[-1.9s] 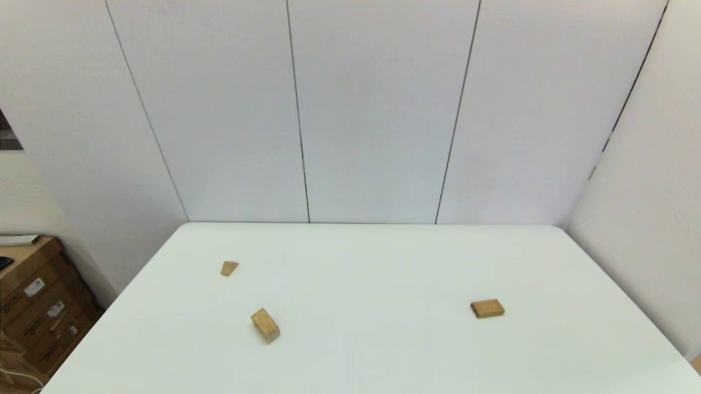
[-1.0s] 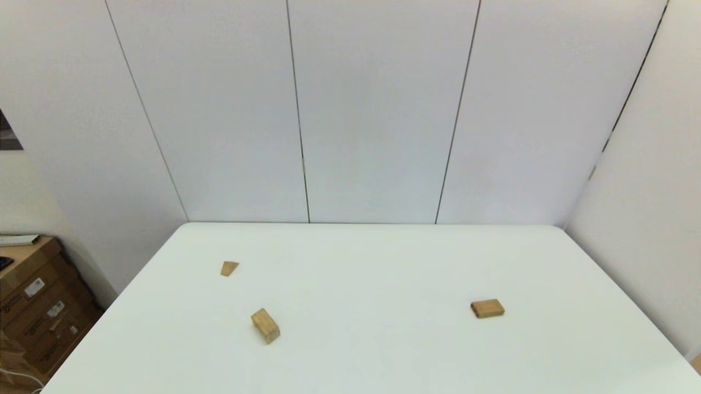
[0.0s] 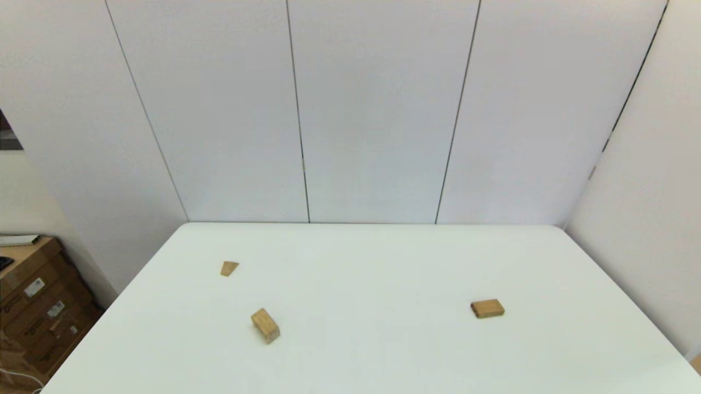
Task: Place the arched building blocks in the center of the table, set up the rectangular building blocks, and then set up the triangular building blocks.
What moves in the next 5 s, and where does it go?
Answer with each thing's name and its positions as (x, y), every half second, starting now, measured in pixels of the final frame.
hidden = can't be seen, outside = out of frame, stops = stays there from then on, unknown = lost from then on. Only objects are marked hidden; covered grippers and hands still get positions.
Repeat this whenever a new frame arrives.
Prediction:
robot's left gripper: outside outside (109, 243) (221, 261) (241, 313) (257, 317) (265, 317) (262, 322) stops

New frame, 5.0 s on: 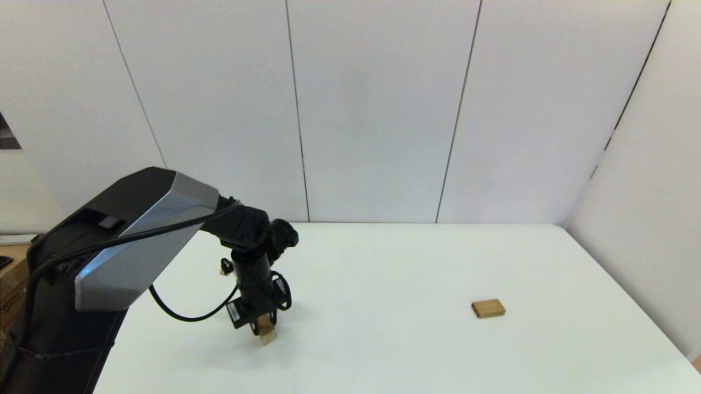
arched wooden block: (265, 327) (277, 289) (273, 290) (299, 304) (336, 313) (360, 317) (367, 321) (365, 324) (358, 325) stops
robot's left gripper: (263, 323) (276, 285) (267, 288) (290, 300) (331, 310) (358, 313) (362, 315) (359, 319) (353, 319) stops

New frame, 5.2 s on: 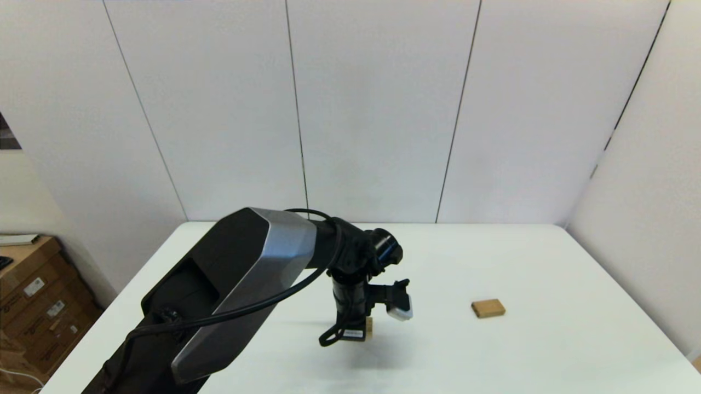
robot's left gripper: (351, 322) (351, 324) (351, 325) (350, 326) (350, 325) (347, 299) (328, 248) (235, 195) (97, 180) outside outside

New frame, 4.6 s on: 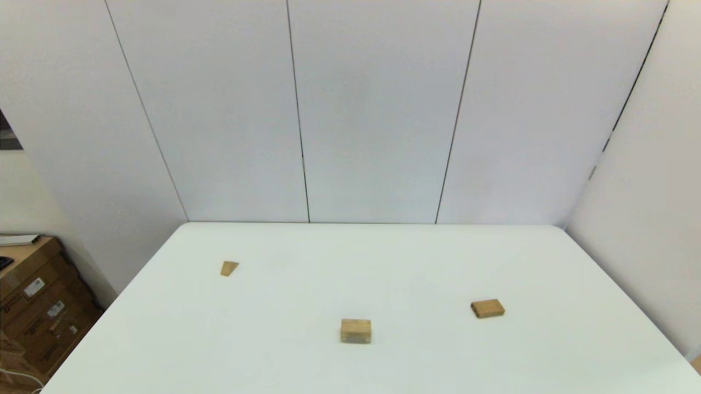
robot's right gripper: outside outside outside outside outside outside outside outside outside outside (661, 352)

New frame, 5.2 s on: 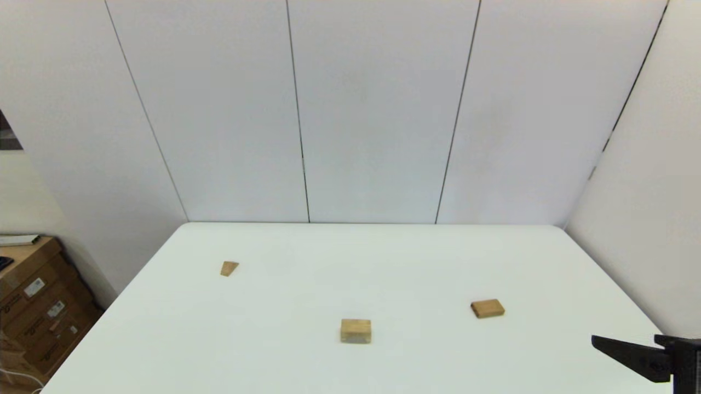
robot's right gripper: (638, 350) (580, 318) (552, 327) (542, 324) (529, 306) (515, 300) (505, 302) (492, 304) stops

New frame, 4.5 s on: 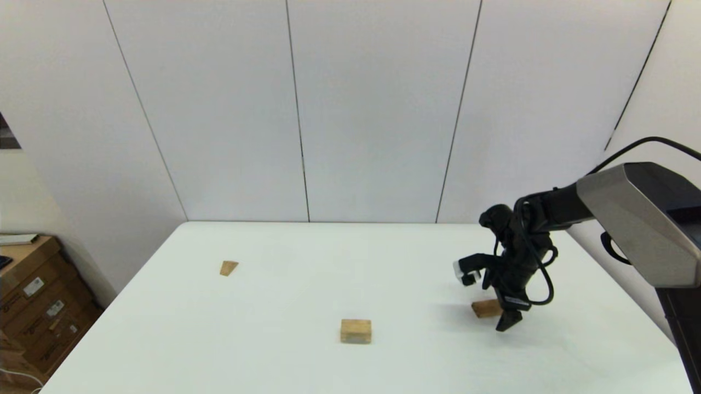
rectangular wooden block: (487, 309) (487, 306) (486, 304) (480, 298) (447, 292) (406, 300) (387, 308) (369, 316) (355, 322) stops
robot's right gripper: (494, 303) (490, 304) (489, 304) (479, 292) (444, 289) (398, 304) (375, 320) (361, 321) stops

